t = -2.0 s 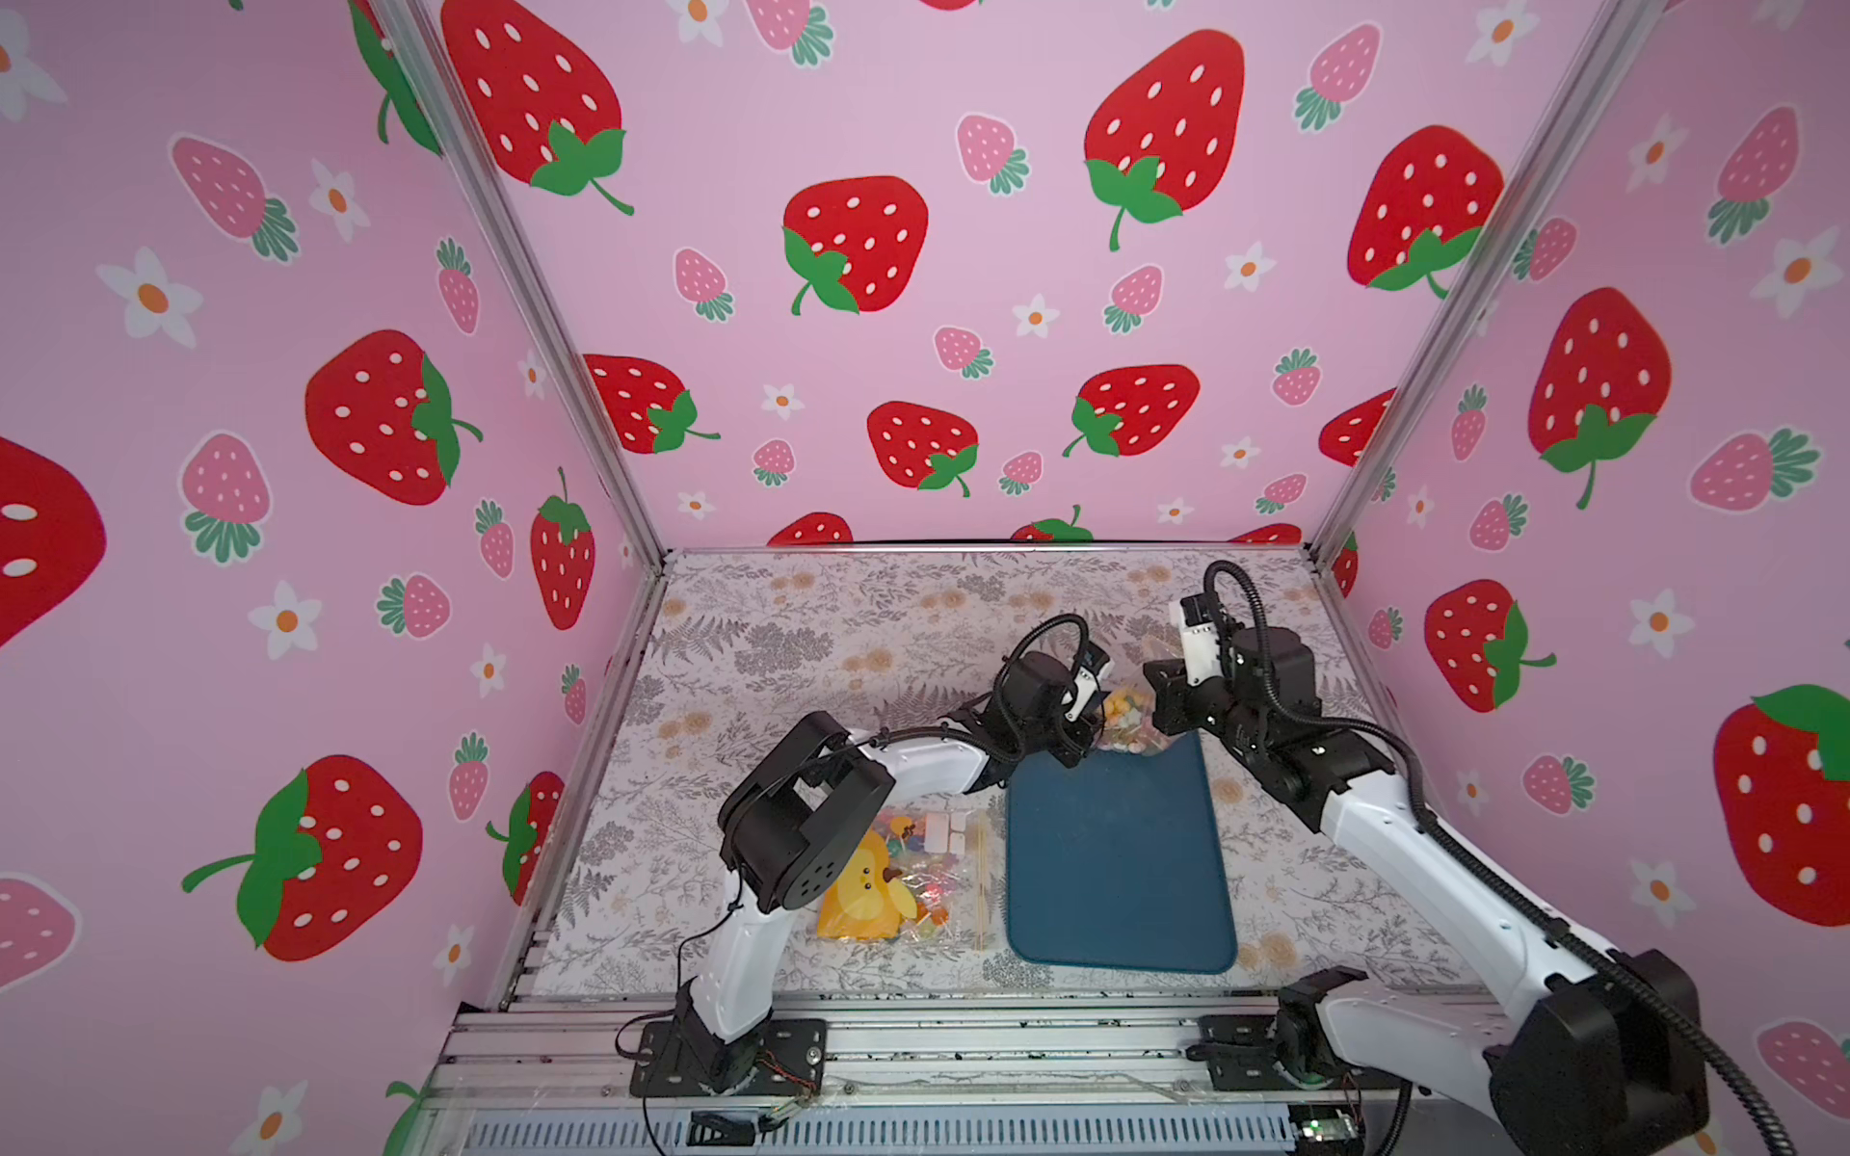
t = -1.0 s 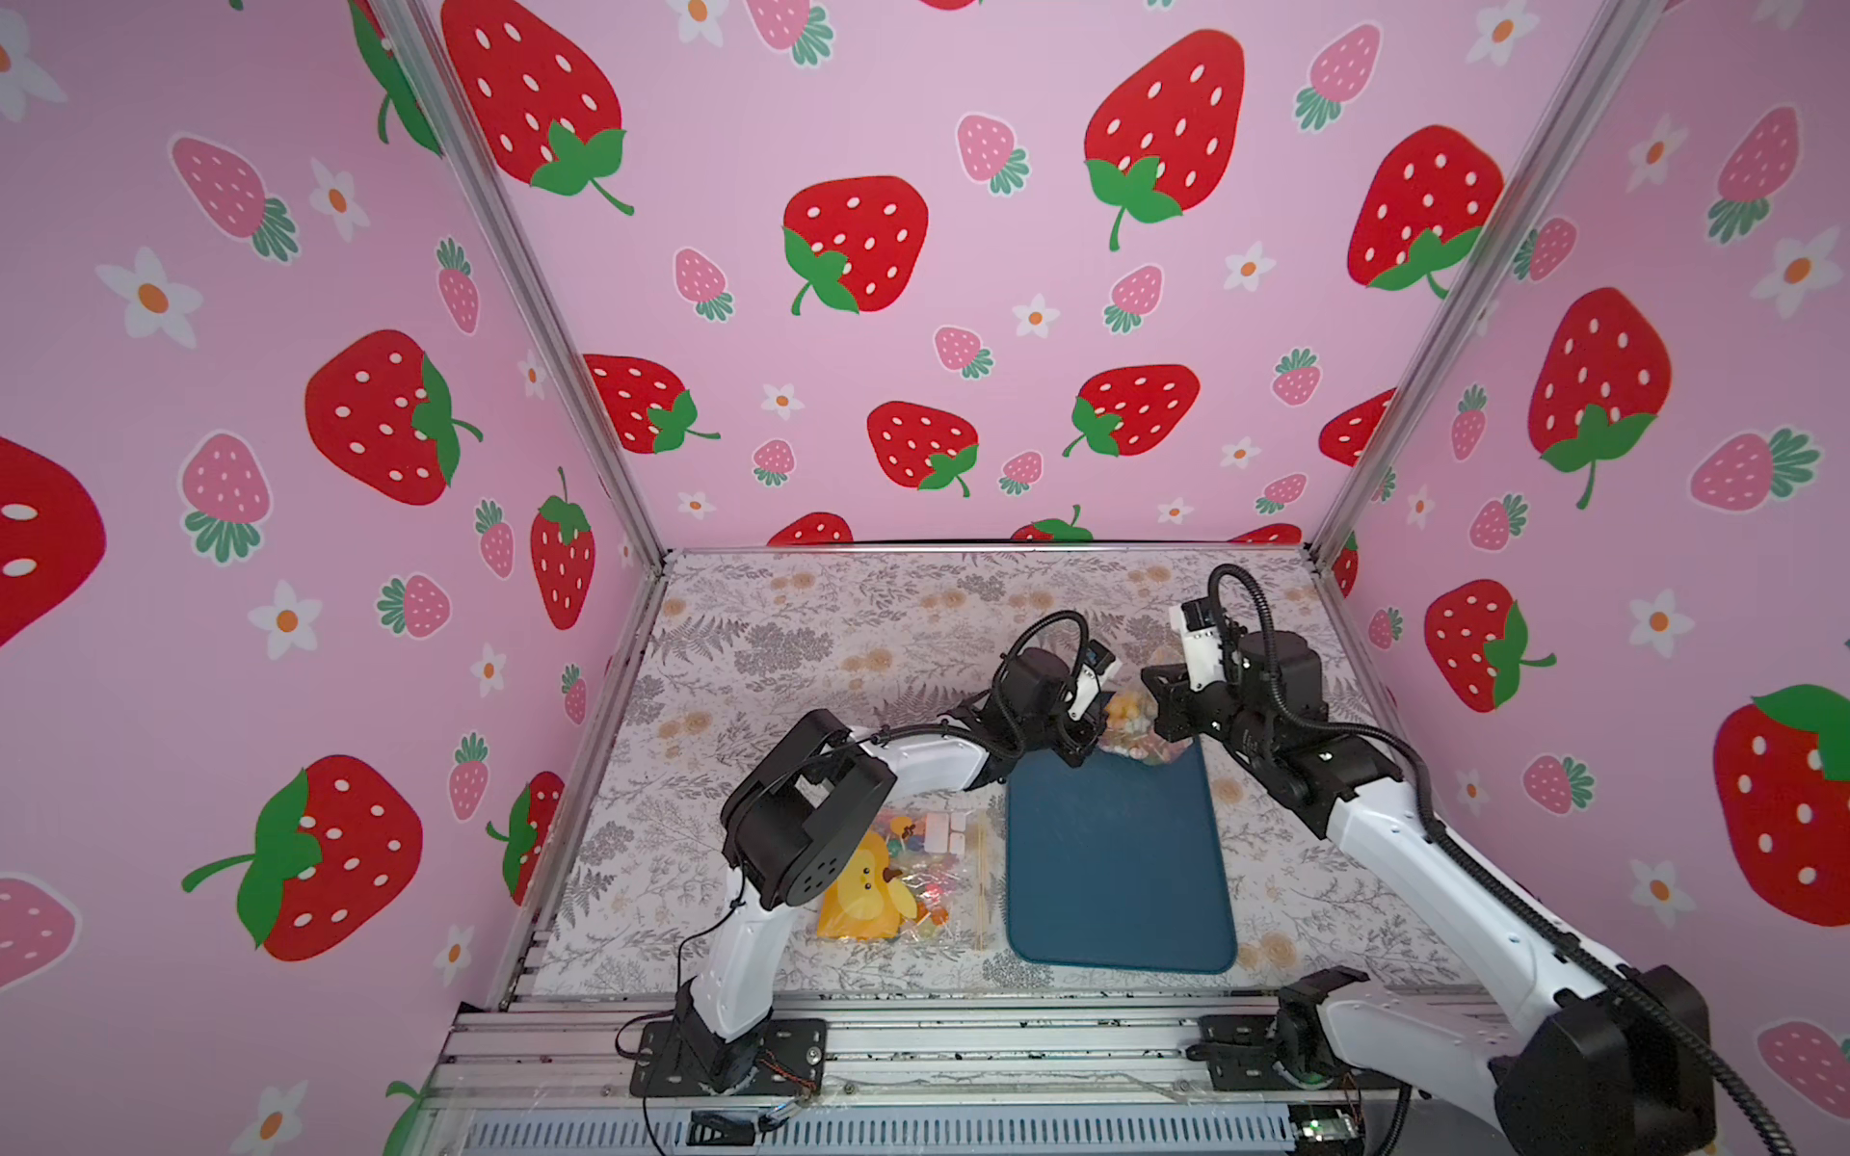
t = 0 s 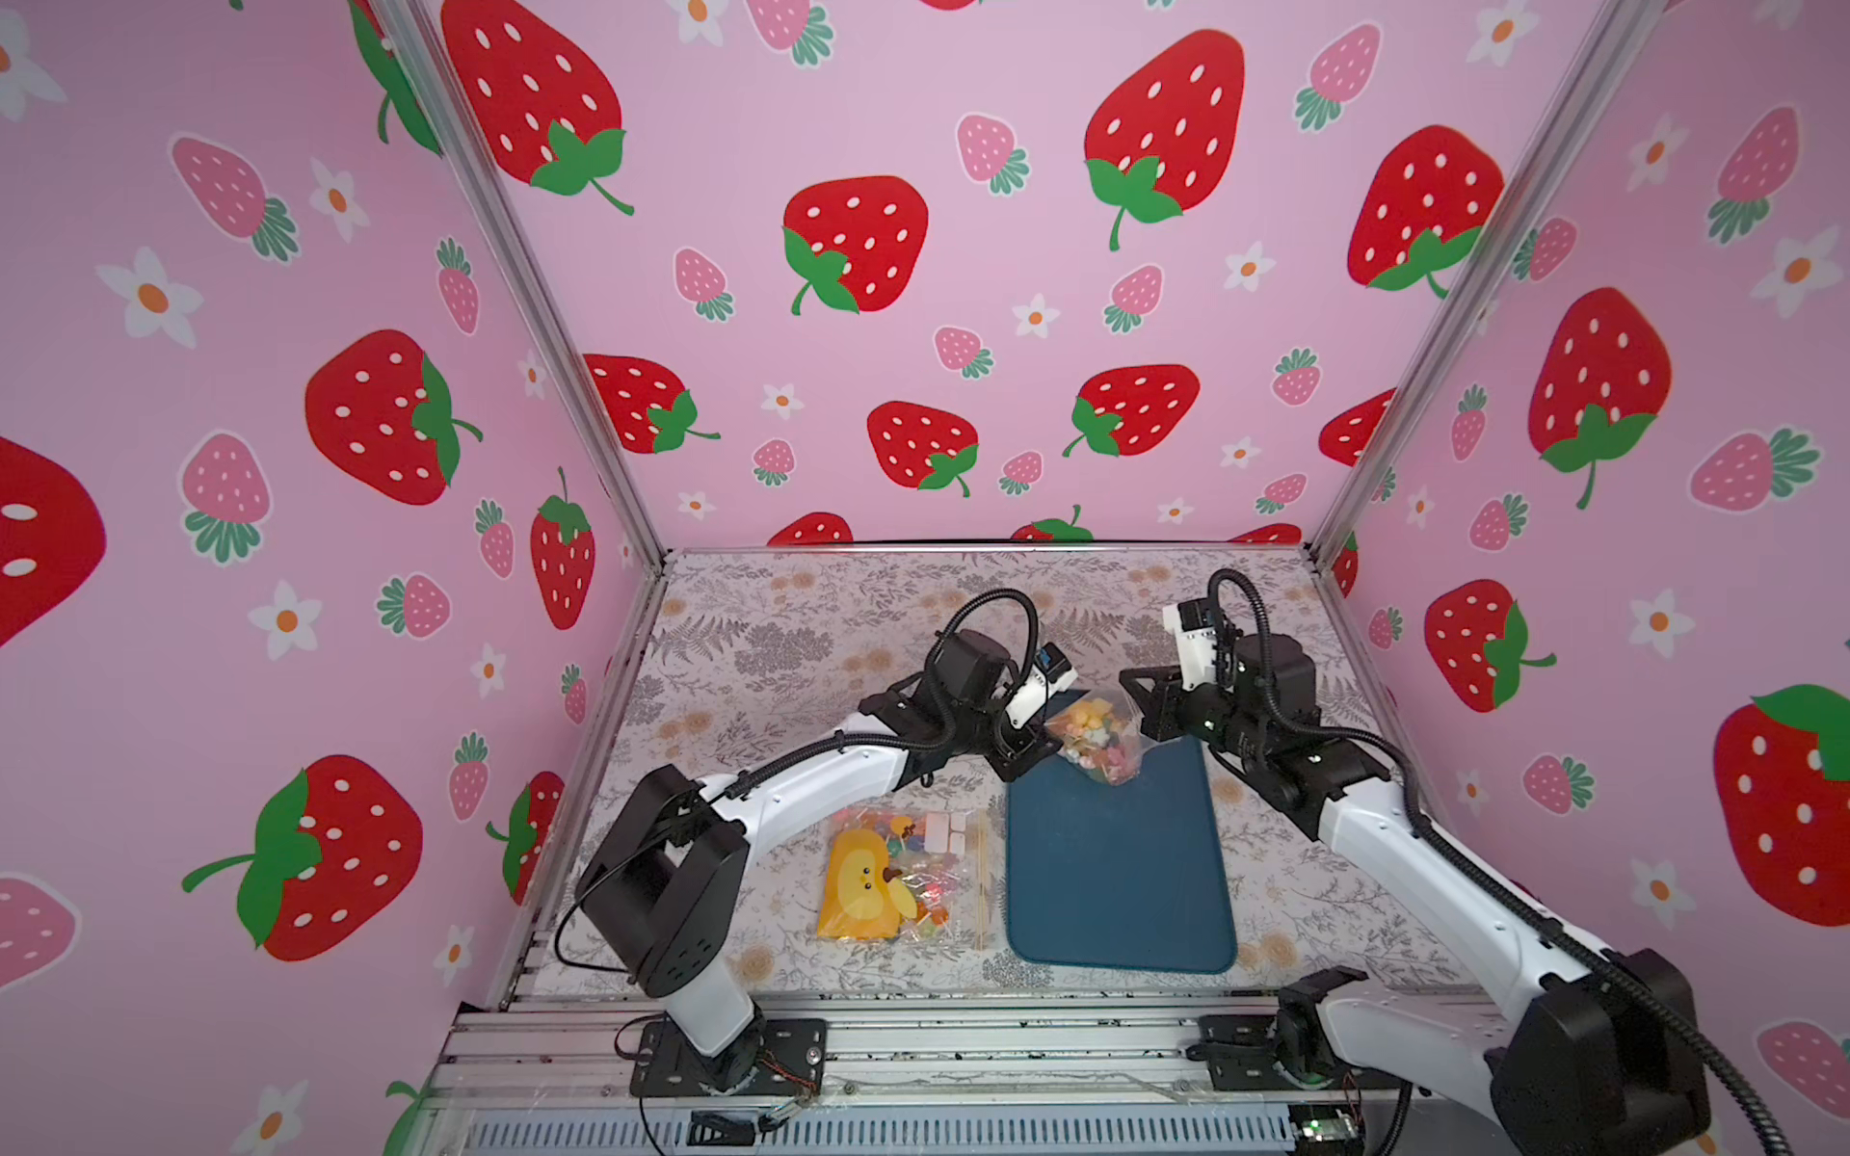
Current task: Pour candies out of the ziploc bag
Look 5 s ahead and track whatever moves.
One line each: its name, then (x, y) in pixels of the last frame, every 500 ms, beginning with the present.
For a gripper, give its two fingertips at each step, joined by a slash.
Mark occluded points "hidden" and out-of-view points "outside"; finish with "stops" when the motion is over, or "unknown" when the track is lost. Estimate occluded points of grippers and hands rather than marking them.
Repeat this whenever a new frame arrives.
clear ziploc candy bag: (1096, 734) (1097, 738) (1100, 740) (1104, 740) (1090, 739) (1060, 740) (1055, 745) (1071, 743) (1084, 743) (1070, 743) (1048, 761)
colorful candies: (1096, 746) (1097, 749) (1101, 751) (1105, 750) (1090, 747) (1058, 749) (1050, 757) (1071, 754) (1082, 754) (1060, 752) (1030, 770)
robot's left gripper: (1044, 725)/(1062, 747) (1052, 727)/(1071, 754) (1061, 715)/(1078, 742) (1079, 720)/(1080, 721) (1061, 713)/(1062, 714) (1018, 671)/(1038, 696) (1008, 730)/(1028, 769) (1021, 736)/(1041, 771) (1041, 730)/(1047, 740) (1028, 732)/(1032, 737) (1000, 725)/(1004, 731)
robot's right gripper: (1122, 675)/(1124, 675) (1112, 684)/(1114, 683) (1108, 689)/(1109, 689) (1109, 691)/(1110, 691) (1110, 677)/(1112, 677) (1074, 672)/(1075, 671) (1069, 686)/(1069, 685) (1069, 695)/(1070, 694) (1071, 697)/(1071, 696) (1074, 689)/(1075, 688) (1083, 701)/(1084, 700)

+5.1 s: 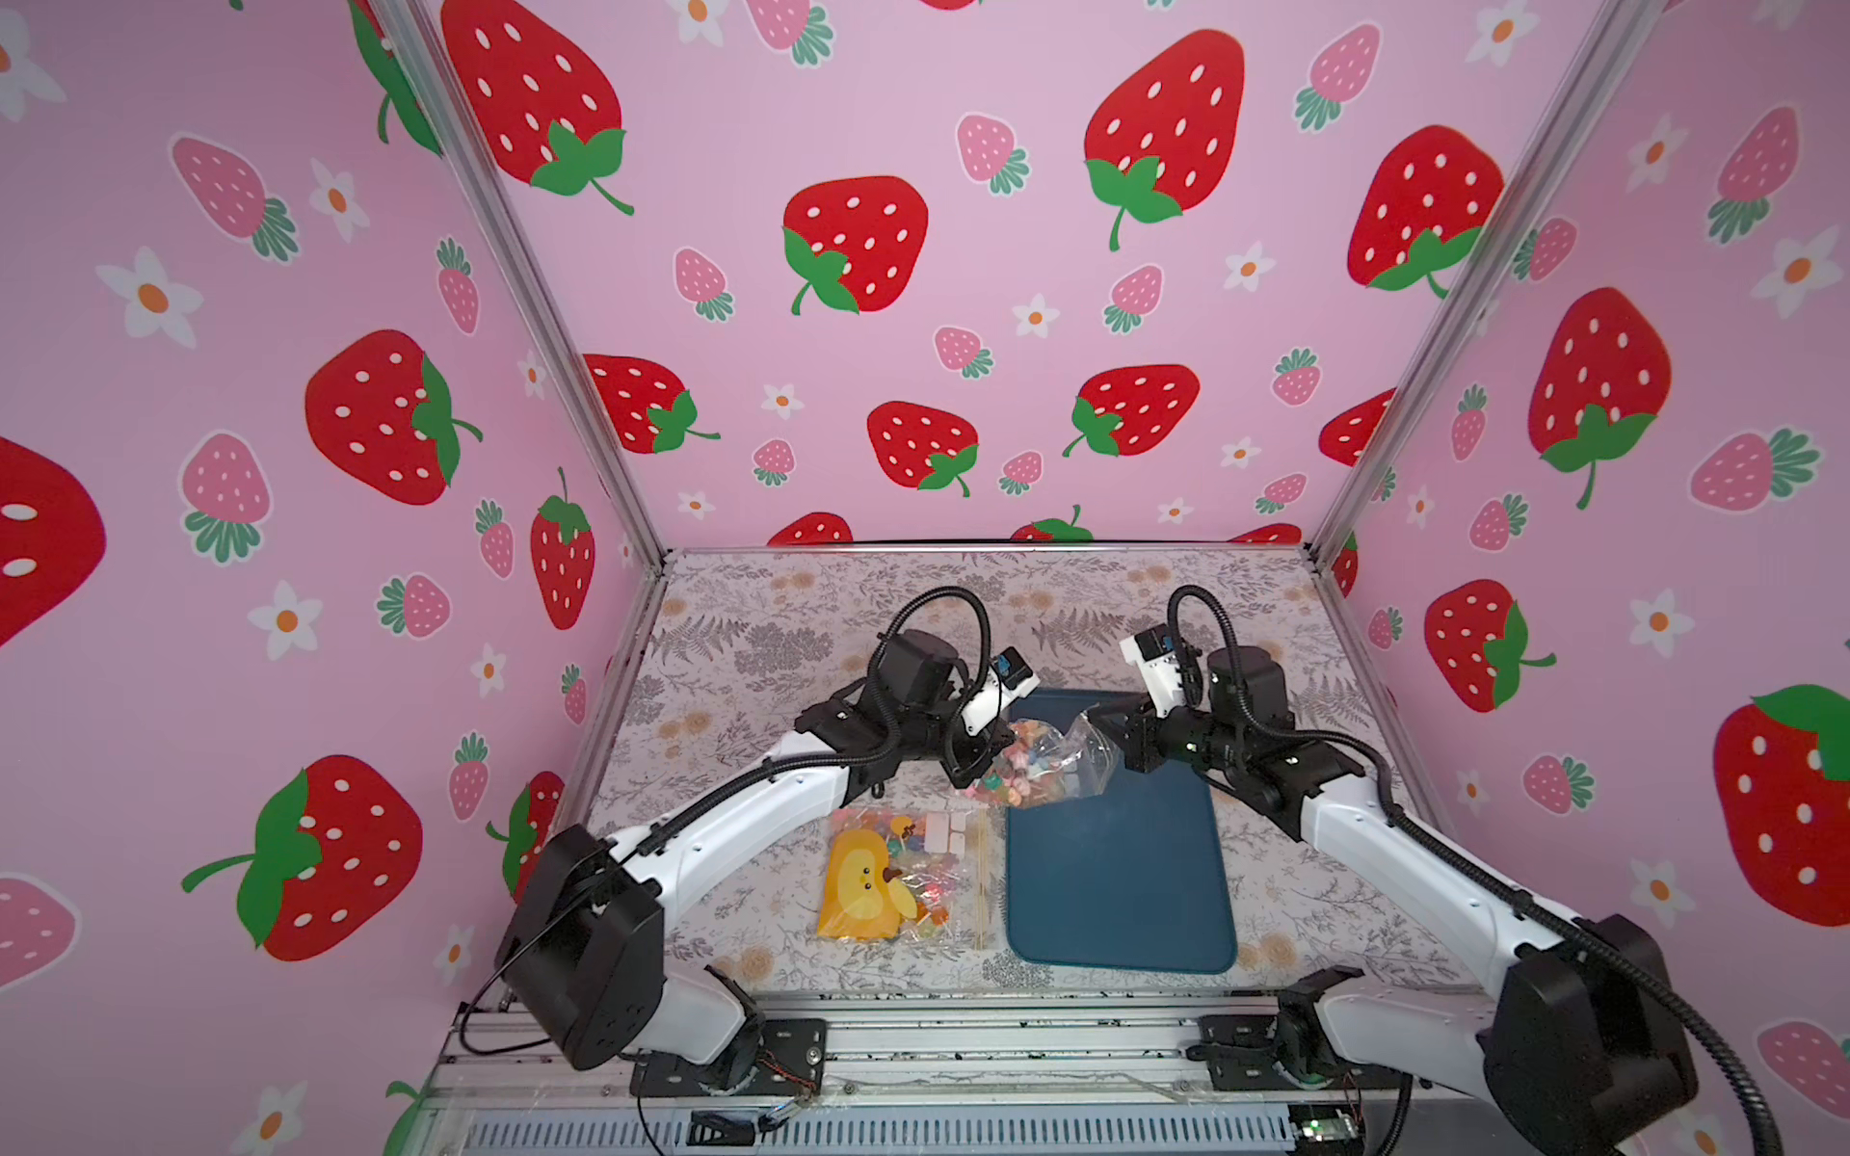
robot's left gripper: (1012, 734)/(1016, 740) (1028, 745)/(1047, 774) (984, 741)/(1007, 780) (988, 758)/(1009, 791) (1005, 758)/(1008, 764) (996, 742)/(999, 747) (1007, 718)/(1010, 724) (1030, 730)/(1032, 737) (1023, 744)/(1035, 769) (982, 741)/(1002, 778) (987, 748)/(1006, 779)
robot's right gripper: (1089, 714)/(1090, 714) (1112, 742)/(1114, 742) stops

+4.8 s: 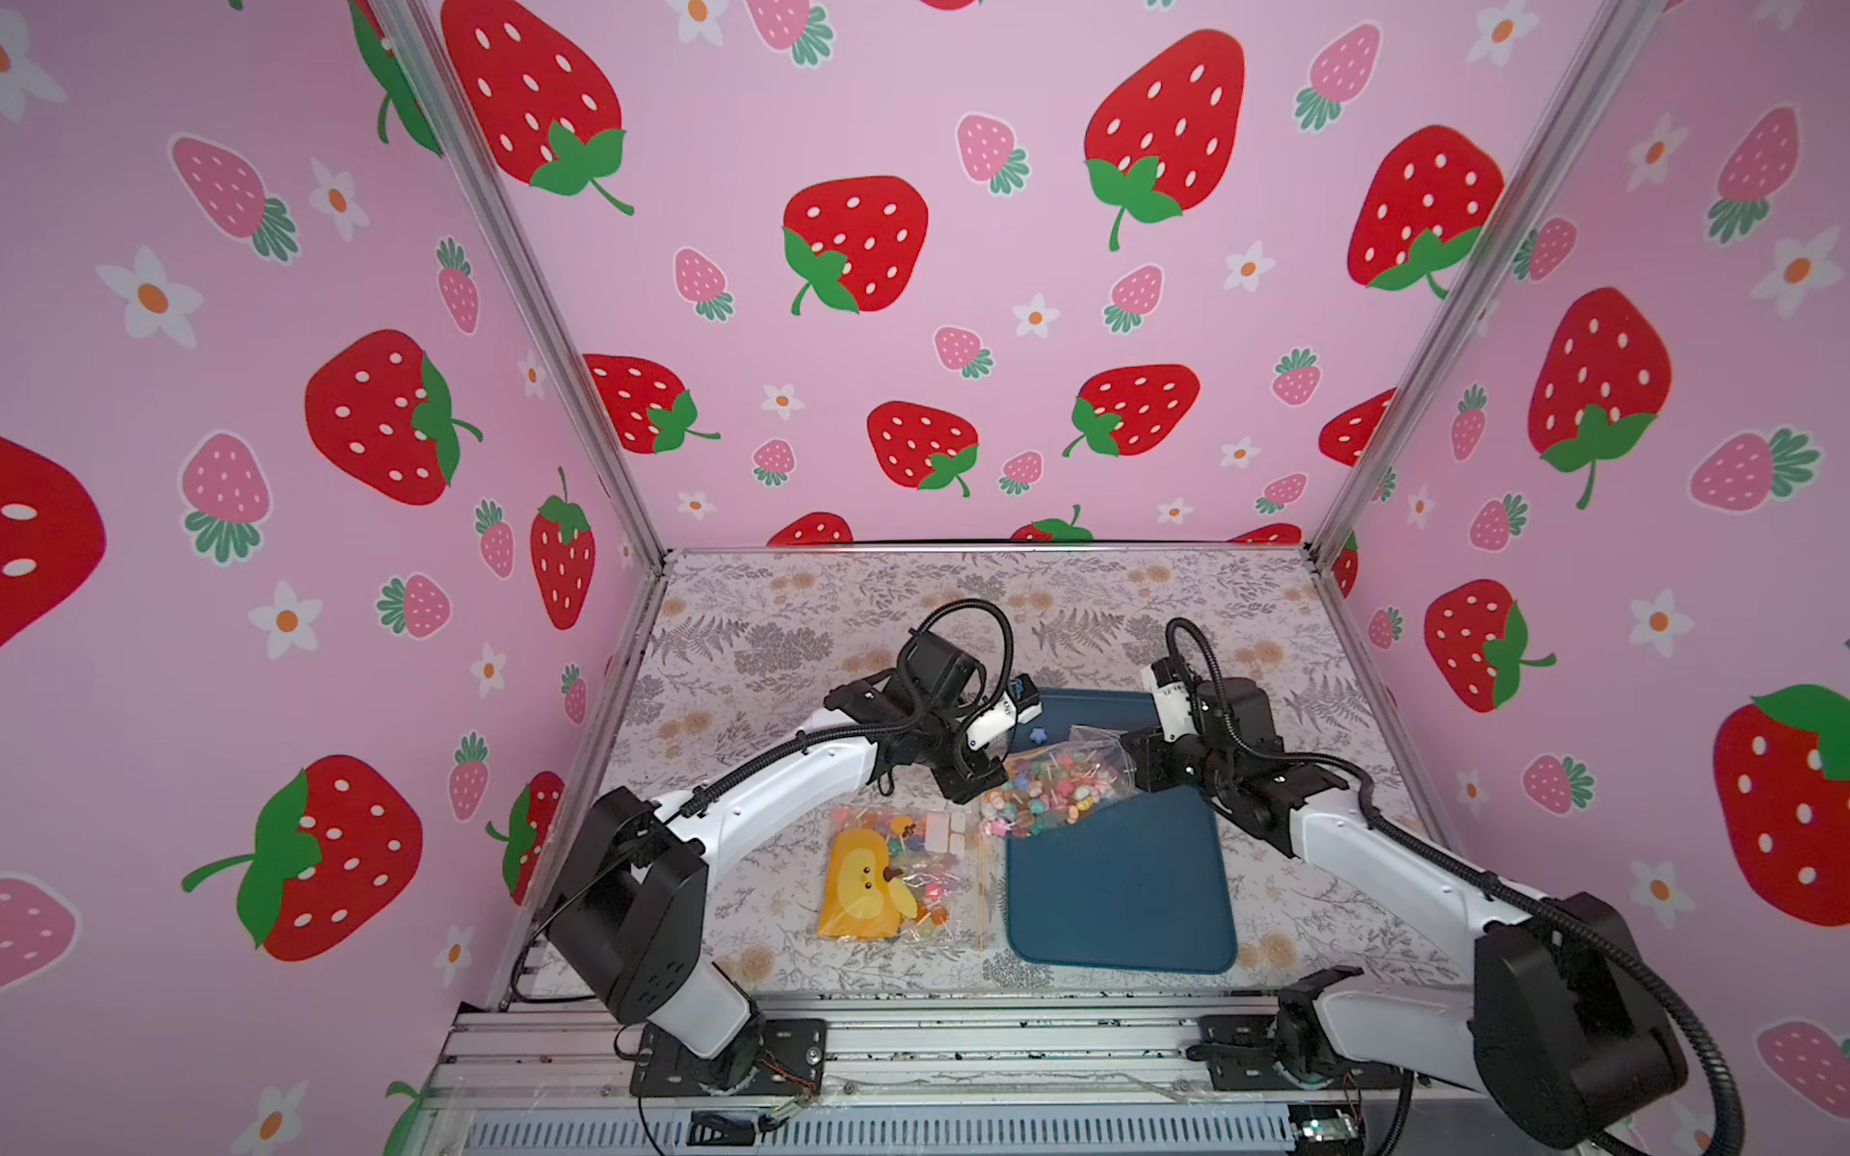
clear ziploc candy bag: (1055, 783) (1052, 783) (1052, 769) (1057, 759) (1066, 758) (1072, 760) (1070, 760) (1067, 758) (1062, 741) (1054, 700) (960, 661)
colorful candies: (1049, 792) (1046, 792) (1039, 779) (1046, 769) (1070, 769) (1087, 777) (1094, 787) (1093, 789) (1081, 787) (1076, 772) (1078, 762)
robot's left gripper: (984, 742)/(1005, 781) (999, 766)/(1000, 767) (1015, 726)/(1016, 727) (1057, 716)/(1057, 717) (1075, 721)/(1076, 722) (1086, 717)/(1087, 719) (1088, 723)/(1088, 724) (1098, 725)/(1098, 726) (1089, 693)/(1089, 694) (1085, 674)/(1085, 675) (961, 617)/(962, 618)
robot's right gripper: (1123, 739)/(1125, 739) (1123, 742)/(1124, 741) (1117, 734)/(1118, 734) (1121, 736)/(1123, 736) (1121, 733)/(1122, 733) (1126, 727)/(1128, 727) (1128, 736)/(1130, 736) (1120, 731)/(1121, 731) (1122, 725)/(1124, 724) (1122, 737)/(1150, 730) (1126, 724)/(1179, 710)

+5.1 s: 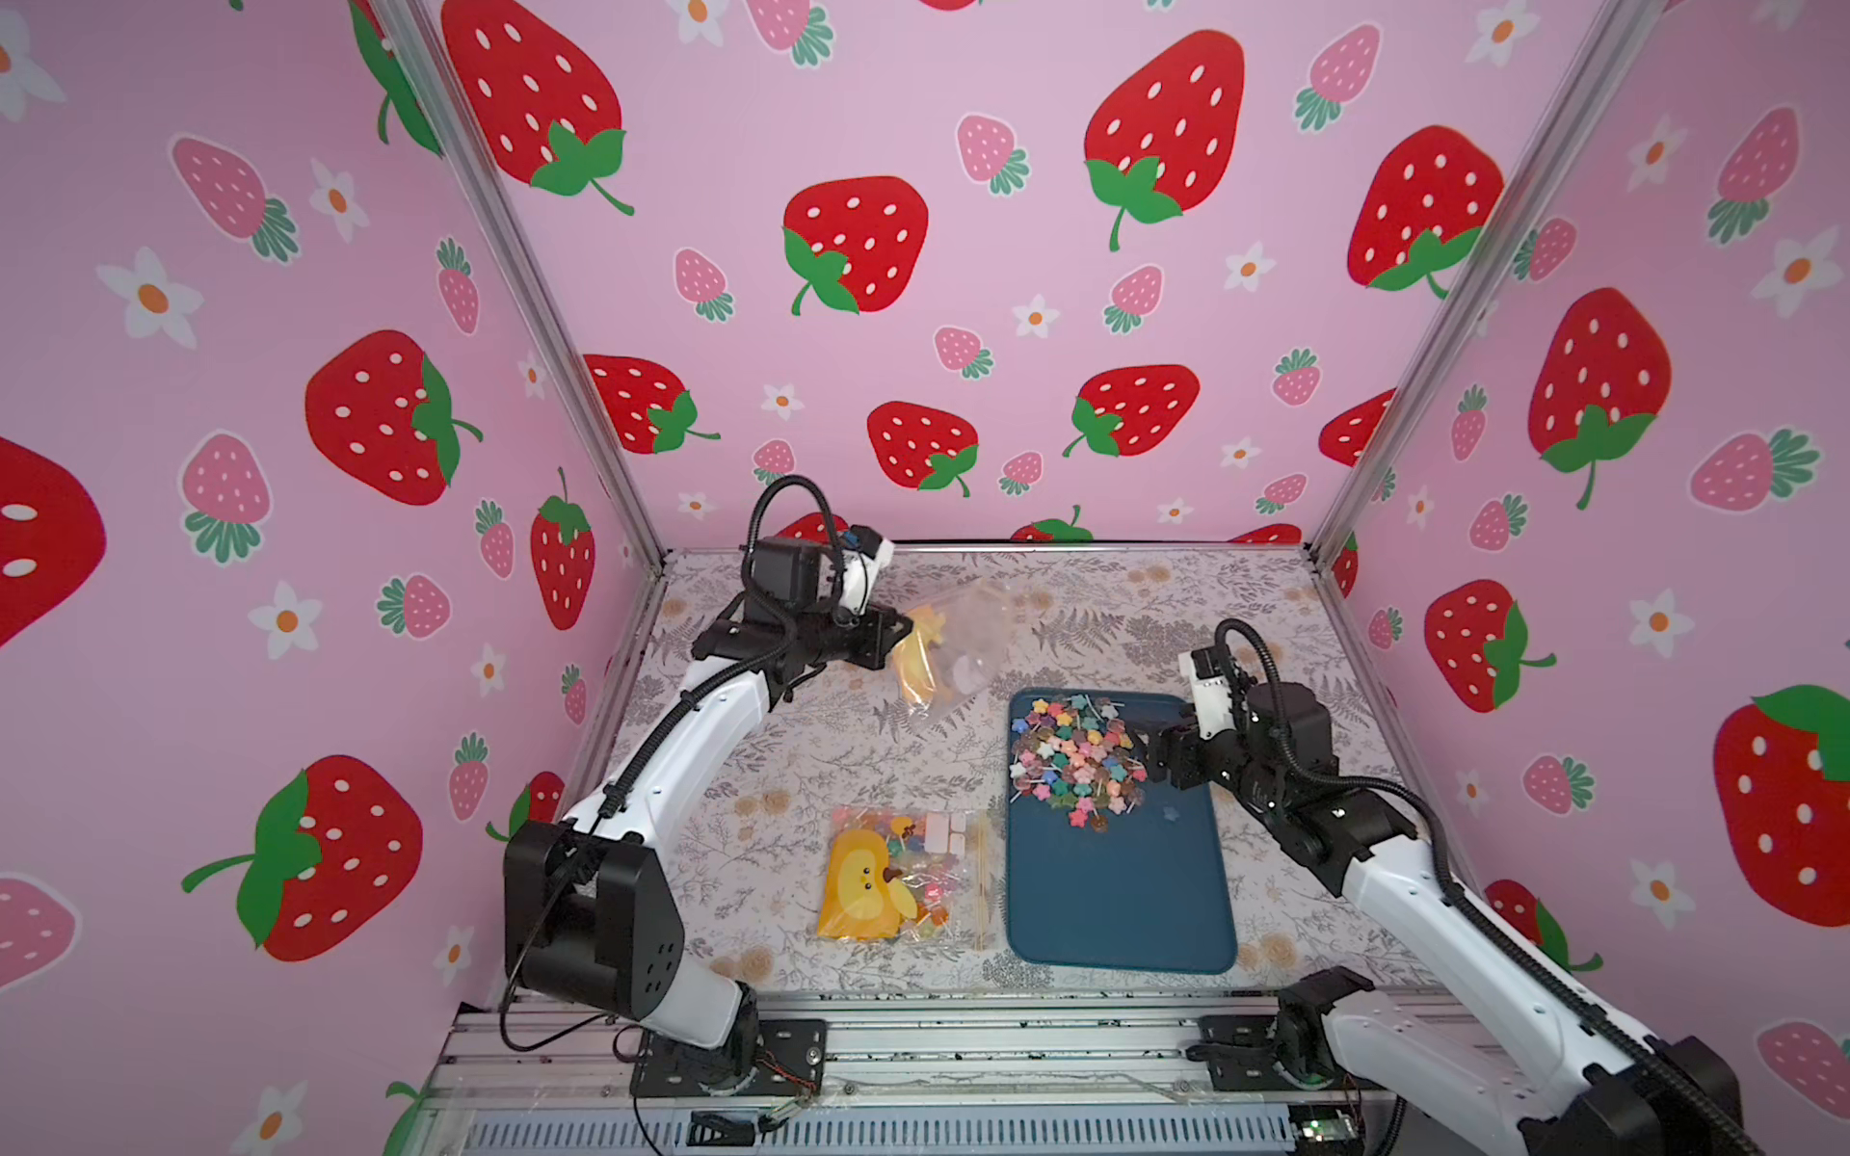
clear ziploc candy bag: (936, 653) (882, 676) (853, 696) stops
robot's left gripper: (913, 625)/(914, 625) (826, 651)/(849, 642) (731, 638)/(799, 617) (937, 772)/(969, 841) (958, 847)/(966, 918) (969, 853)/(972, 910) (968, 867)/(970, 903) (963, 814)/(983, 857) (969, 856)/(1011, 887) stops
robot's right gripper: (1128, 724)/(1180, 710) (1128, 730)/(1178, 717) (1129, 730)/(1180, 717) (1133, 716)/(1186, 704) (1144, 713)/(1200, 702) (1147, 713)/(1204, 701) (1149, 713)/(1207, 702) (1160, 714)/(1220, 706) (1196, 705)/(1266, 705) stops

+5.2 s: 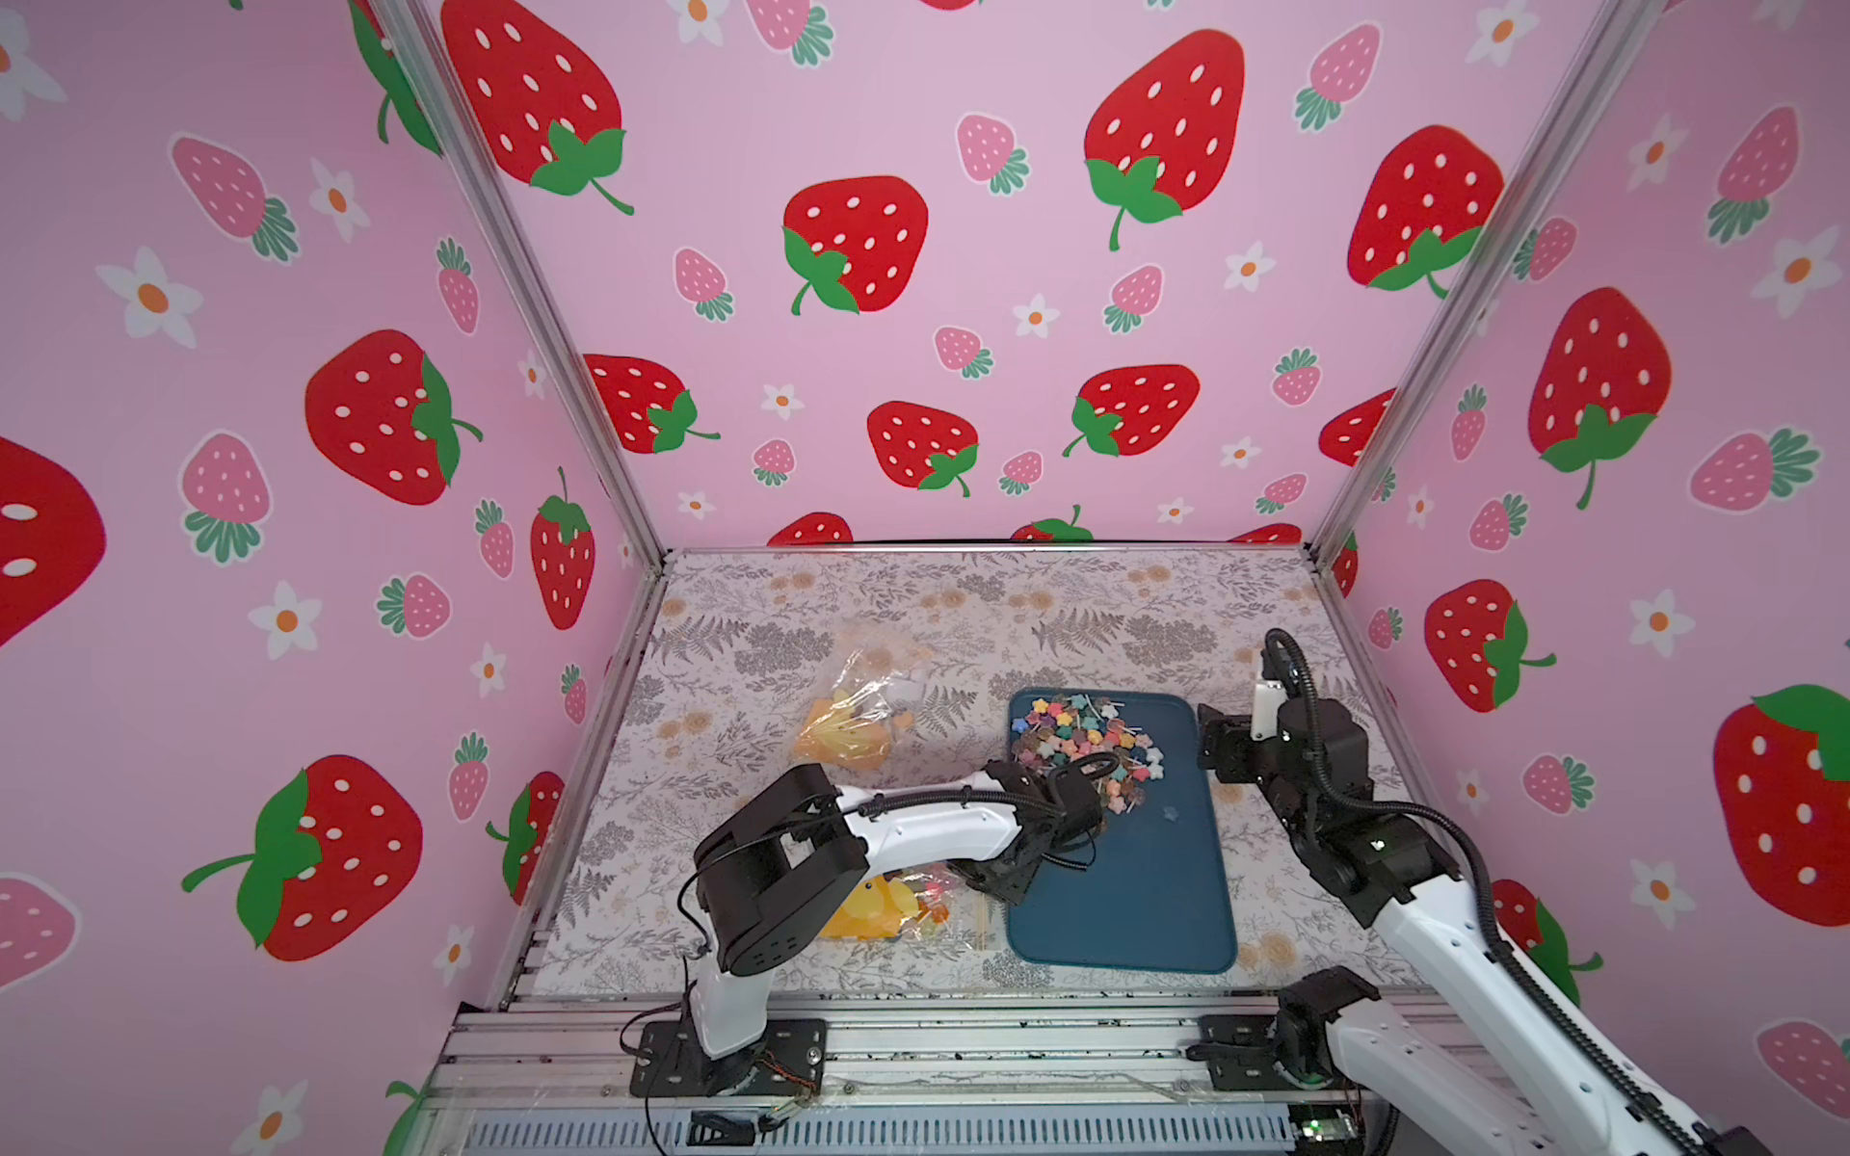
robot's left gripper: (969, 865)/(990, 879) (965, 862)/(994, 879) (970, 861)/(1001, 877) (979, 865)/(1011, 882) (982, 864)/(1004, 876) (981, 870)/(996, 879) (985, 873)/(987, 874) (974, 820)/(975, 820) (969, 820)/(970, 820) (979, 809)/(980, 809) (978, 808)/(980, 808)
robot's right gripper: (1203, 707)/(1275, 707) (1204, 707)/(1276, 707) (1205, 708)/(1277, 708) (1206, 709)/(1279, 709) (1208, 711)/(1280, 711) (1208, 711)/(1281, 711) (1208, 712)/(1280, 711) (1184, 714)/(1243, 712) (1096, 748)/(1135, 751) (1023, 761)/(1049, 763) (983, 783)/(1007, 784)

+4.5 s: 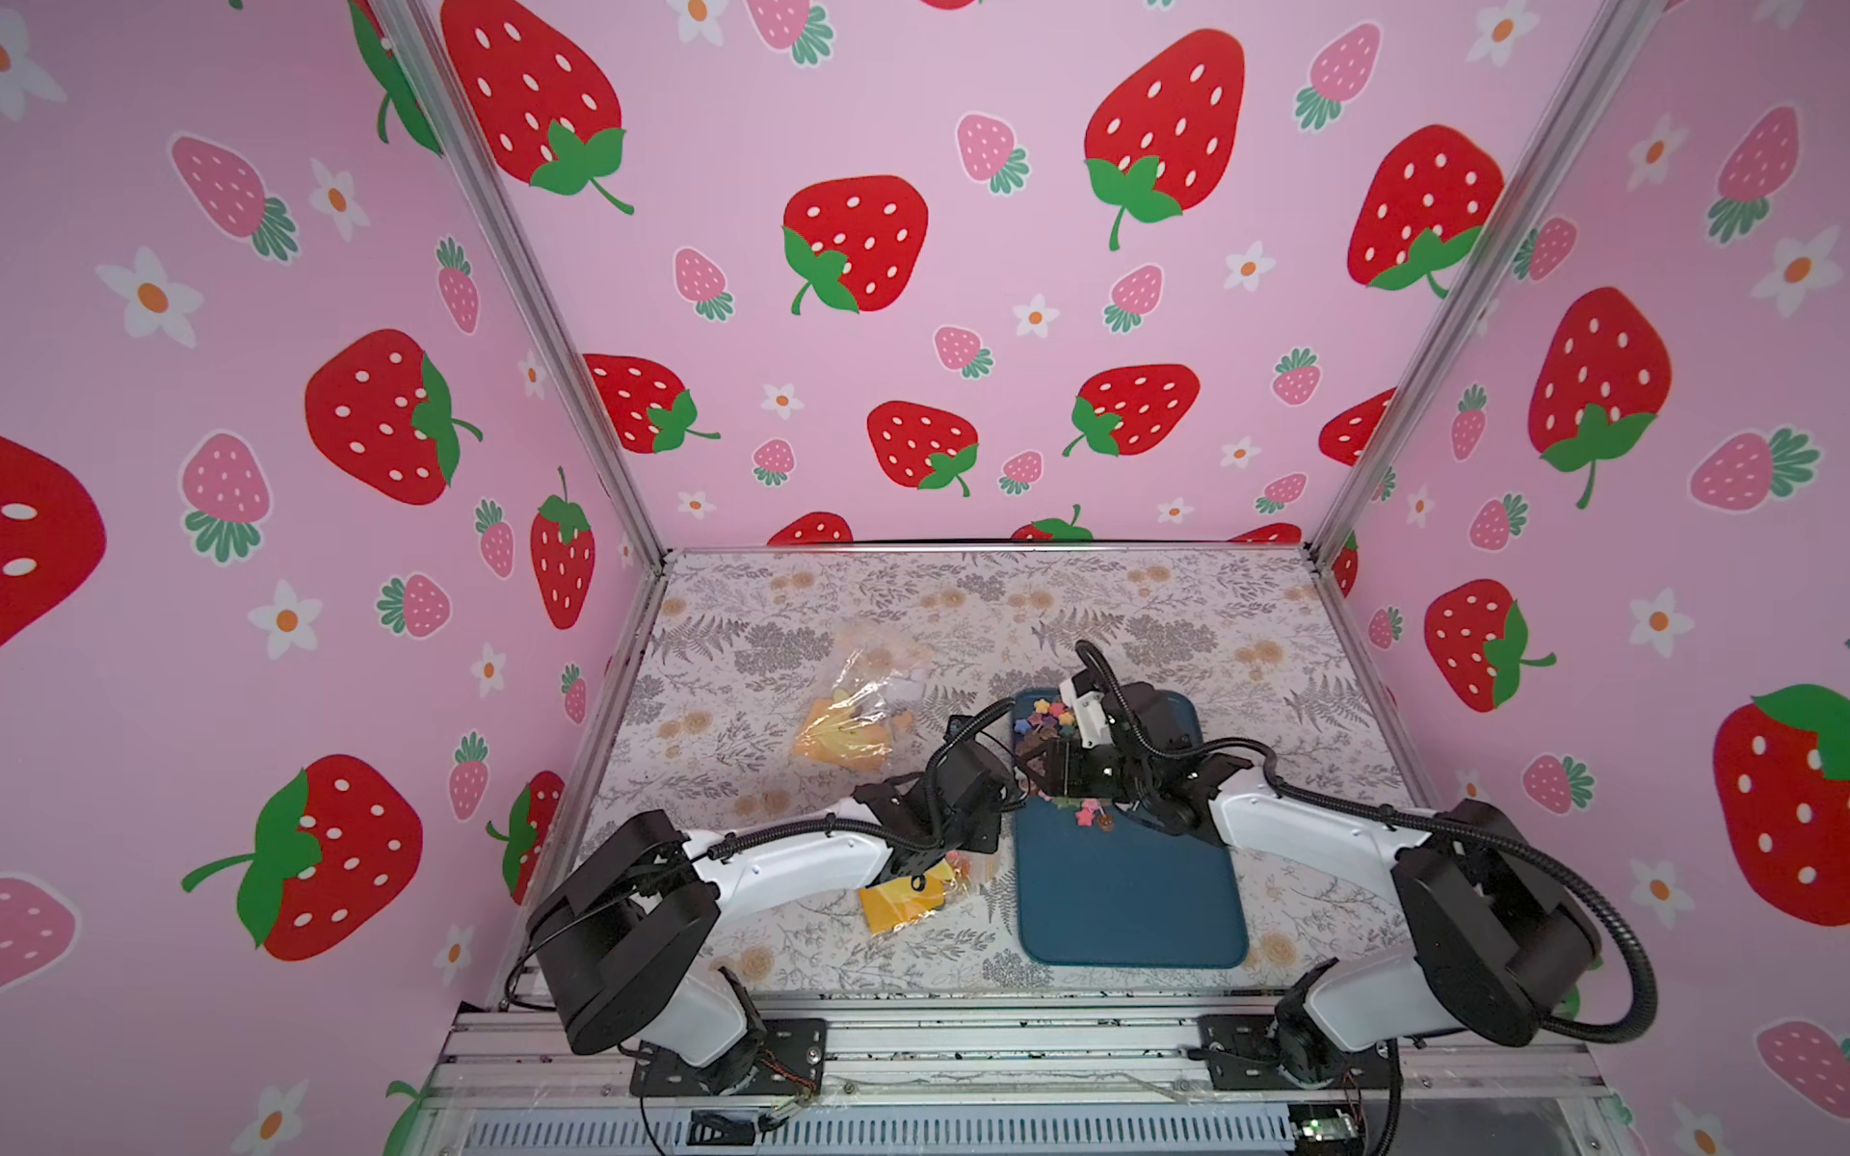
robot's left gripper: (979, 809)/(980, 809) (978, 808)/(979, 808) (977, 808)/(979, 808) (976, 809)/(977, 809) (966, 807)/(967, 808) (941, 794)/(942, 794) (958, 794)/(960, 794) (930, 771)/(984, 783) (863, 811)/(929, 821) (880, 811)/(944, 821) (881, 812)/(945, 822)
robot's right gripper: (1020, 762)/(1045, 764) (981, 785)/(1005, 785) (973, 789)/(989, 788) (966, 793)/(977, 793) (969, 793)/(971, 793) (994, 789)/(995, 789) (1014, 785)/(1016, 785) (1018, 784)/(1041, 772) (1021, 847)/(1043, 820) (1007, 844)/(1030, 820) (1015, 816)/(1039, 797)

